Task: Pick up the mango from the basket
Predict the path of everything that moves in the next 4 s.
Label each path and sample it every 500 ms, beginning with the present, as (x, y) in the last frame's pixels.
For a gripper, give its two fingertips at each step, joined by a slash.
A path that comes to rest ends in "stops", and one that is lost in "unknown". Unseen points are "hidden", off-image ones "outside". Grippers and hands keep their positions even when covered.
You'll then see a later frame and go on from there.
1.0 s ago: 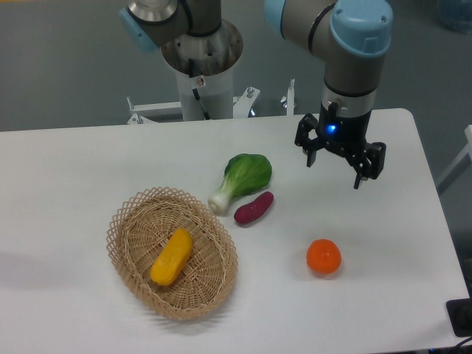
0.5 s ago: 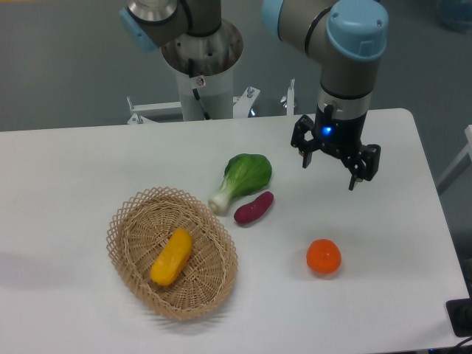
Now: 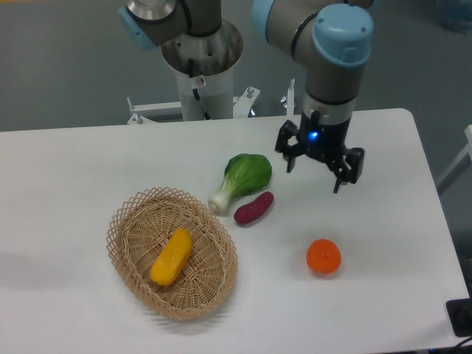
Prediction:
yellow mango: (171, 257) (171, 257) (171, 257) (171, 257) (171, 257) (171, 258) (183, 258) (239, 238) (311, 192)
gripper: (338, 187)/(294, 169) (275, 218)/(232, 203) (217, 257)/(175, 247) (191, 266)/(152, 253) (186, 269)/(149, 256) (179, 267)/(157, 259) (190, 267)/(167, 259) (253, 245)/(228, 237) (325, 199)/(301, 188)

